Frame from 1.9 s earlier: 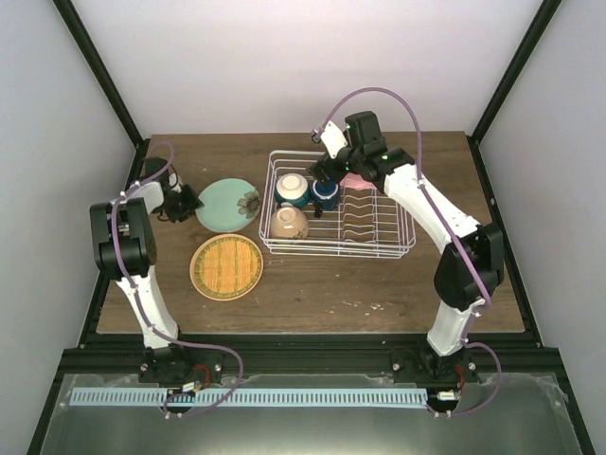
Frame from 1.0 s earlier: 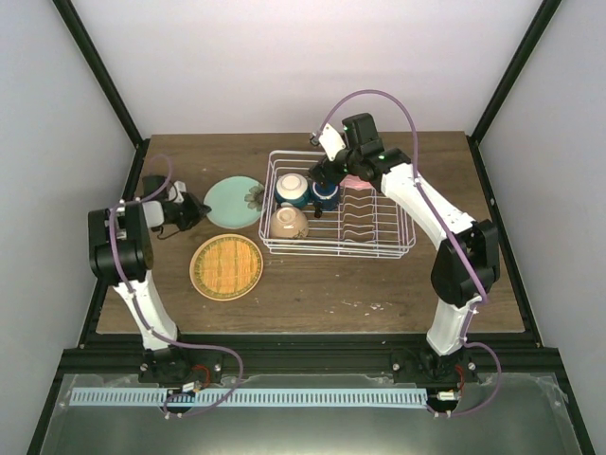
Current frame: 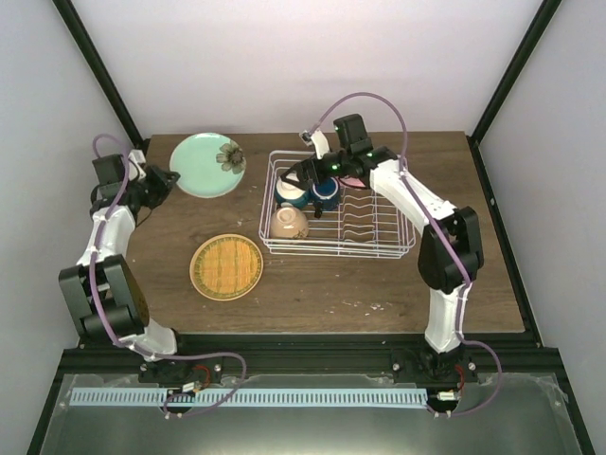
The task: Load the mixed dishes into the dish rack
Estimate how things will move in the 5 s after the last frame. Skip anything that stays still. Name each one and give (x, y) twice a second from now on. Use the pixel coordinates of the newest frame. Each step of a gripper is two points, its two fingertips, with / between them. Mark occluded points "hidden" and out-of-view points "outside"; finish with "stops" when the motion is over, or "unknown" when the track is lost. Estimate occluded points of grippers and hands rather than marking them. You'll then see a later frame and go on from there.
mint green flower plate: (207, 165) (241, 185) (256, 189) (259, 194) (276, 188) (312, 179) (344, 182) (366, 187) (370, 196) (371, 198) (366, 195)
robot's left gripper: (177, 175)/(178, 174) (209, 191)/(209, 190) (226, 195)/(227, 194) (227, 200)/(232, 195) (188, 168)/(201, 152) (179, 165)/(191, 146) (179, 166)/(192, 148) (179, 167)/(192, 149) (180, 168)/(193, 149) (180, 171)/(193, 152) (181, 173)/(193, 154)
robot's right gripper: (282, 178)/(301, 167) (273, 180)/(287, 174) (266, 189)/(273, 187) (272, 189)/(274, 189) (286, 183)/(288, 181) (337, 171)/(339, 167) (366, 188)/(368, 183) (371, 181)/(371, 176) (374, 191)/(374, 187) (373, 194)/(373, 190) (366, 190)/(367, 185)

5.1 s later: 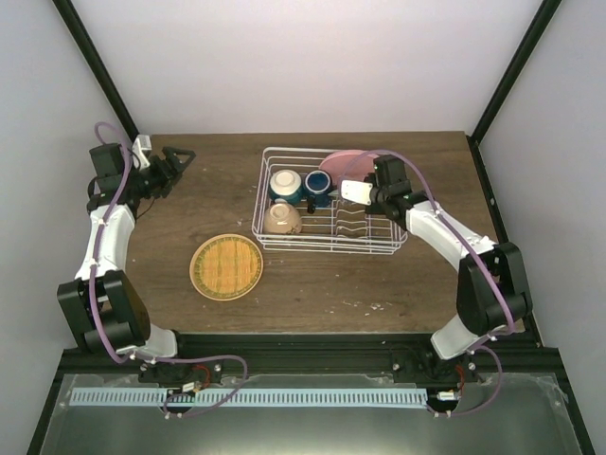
mint green flower plate: (365, 194) (364, 194) (365, 183) (356, 194) (354, 196) stops
robot's left gripper: (181, 172)/(194, 154) (183, 173)/(195, 154) (184, 173)/(195, 155) (185, 178)/(197, 159) (185, 178)/(197, 159) (186, 179)/(198, 160) (187, 179)/(198, 161) (187, 181)/(198, 162) (186, 184)/(199, 165) (189, 228)/(213, 210) (191, 271)/(220, 257)
robot's right gripper: (365, 189)/(366, 185) (365, 189)/(366, 184) (368, 179)/(368, 175) (360, 189)/(361, 184) (358, 193)/(359, 189) (353, 195)/(353, 190) (353, 197)/(354, 192) (352, 200)/(355, 186) (338, 220)/(346, 184) (298, 157)/(322, 127) (290, 149)/(318, 127)

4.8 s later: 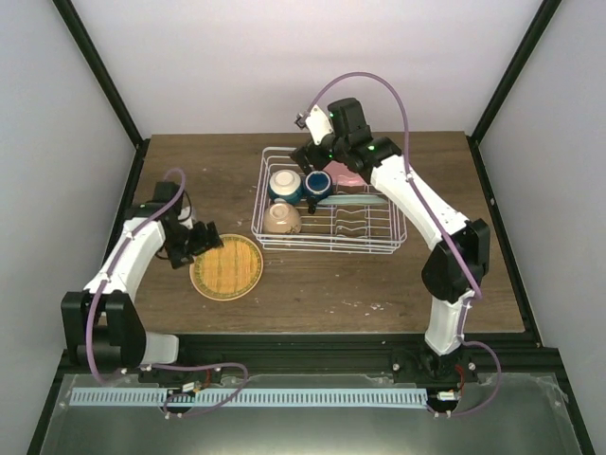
yellow woven plate: (226, 266) (226, 266) (224, 266) (224, 266) (234, 262) (237, 262) (230, 260) (222, 248) (220, 231) (233, 204) (247, 189)
robot's left gripper: (194, 260)/(222, 245) (191, 275)/(221, 261) (194, 272)/(223, 260) (196, 279)/(222, 267) (208, 275)/(214, 272) (207, 272)/(212, 270) (202, 266)/(203, 265) (191, 248)/(192, 247) (192, 244)/(193, 243) (205, 217)/(205, 216) (219, 200)/(219, 200)
robot's right gripper: (290, 155)/(317, 131) (293, 154)/(322, 133) (297, 154)/(326, 132) (299, 157)/(328, 135) (300, 159)/(328, 136) (301, 159)/(328, 136) (300, 164)/(327, 140) (295, 166)/(322, 143) (280, 162)/(304, 143) (274, 169)/(288, 156) (267, 185)/(274, 176)

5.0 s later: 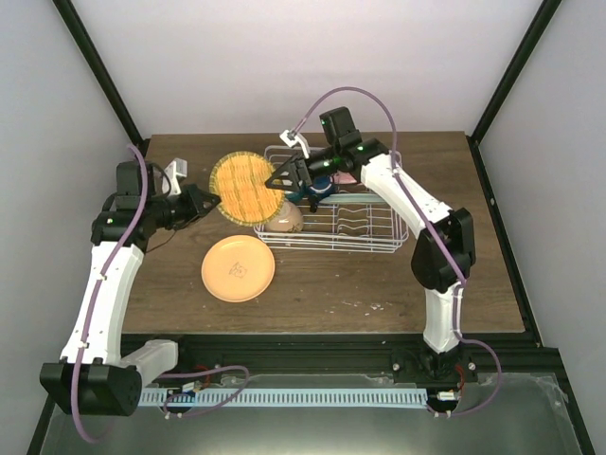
yellow woven plate: (247, 189) (246, 189) (255, 187) (263, 186) (276, 189) (306, 198) (346, 202) (357, 203) (357, 210) (357, 216) (357, 221)
robot's left gripper: (219, 200)/(219, 200) (218, 201)/(219, 200) (225, 198)/(225, 197) (232, 200)/(232, 199) (226, 203)/(238, 196) (190, 192)/(215, 176) (195, 199)/(220, 182) (197, 201)/(222, 183) (198, 203)/(222, 185) stops
robot's right gripper: (267, 185)/(274, 176) (268, 181)/(279, 170) (276, 178)/(288, 168) (273, 184)/(276, 180) (277, 189)/(277, 189) (312, 187)/(312, 186) (354, 196)/(355, 195) (369, 199)/(369, 198) (367, 210)/(367, 209) (356, 204)/(357, 203) (355, 216)/(355, 214)

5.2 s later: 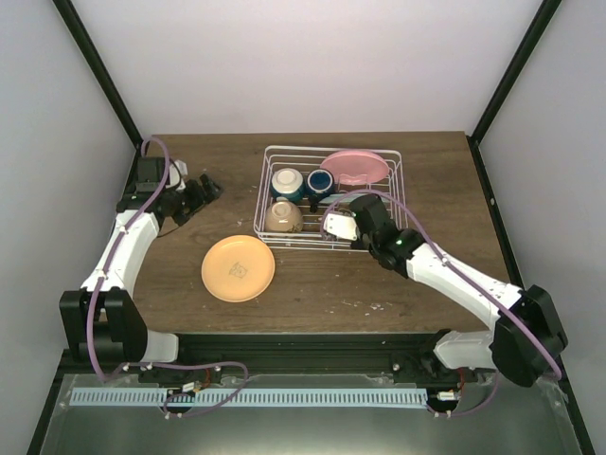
plain orange plate: (238, 268) (238, 268) (238, 268) (238, 268) (238, 268) (239, 267) (238, 261) (232, 264) (224, 253) (224, 228) (224, 211)
robot's left gripper: (198, 207)/(222, 189) (199, 223)/(224, 204) (194, 245)/(221, 226) (187, 267)/(216, 248) (192, 284)/(220, 266) (206, 284)/(217, 277) (208, 276)/(211, 275) (199, 278)/(200, 277) (191, 268)/(193, 267) (187, 242)/(188, 242) (193, 229)/(194, 228)
robot's right gripper: (355, 216)/(355, 215) (355, 229)/(357, 217) (334, 240)/(339, 212) (301, 208)/(317, 177) (288, 190)/(307, 162) (288, 190)/(305, 165) (287, 190)/(304, 165) (283, 197)/(299, 171) (275, 184)/(292, 160) (260, 175)/(276, 158) (253, 205)/(264, 193)

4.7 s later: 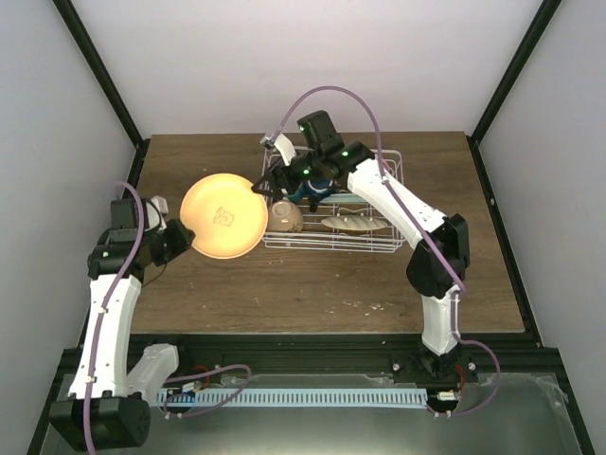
plain orange plate: (223, 216) (225, 207) (231, 200) (242, 197) (264, 194) (339, 229) (360, 233) (363, 225) (362, 218) (356, 222) (352, 226)
robot's left gripper: (192, 235)/(193, 234) (194, 220)/(195, 219) (198, 220)/(199, 219) (184, 217)/(209, 200) (203, 211)/(226, 198) (184, 208)/(208, 190) stops
robot's right gripper: (254, 189)/(267, 174) (249, 208)/(259, 196) (249, 204)/(251, 202) (268, 193)/(270, 190) (294, 189)/(296, 185) (364, 220)/(366, 216) (380, 222)/(382, 218) (386, 209)/(388, 205) (380, 203)/(380, 199) (369, 209)/(370, 205) (368, 214)/(369, 211)

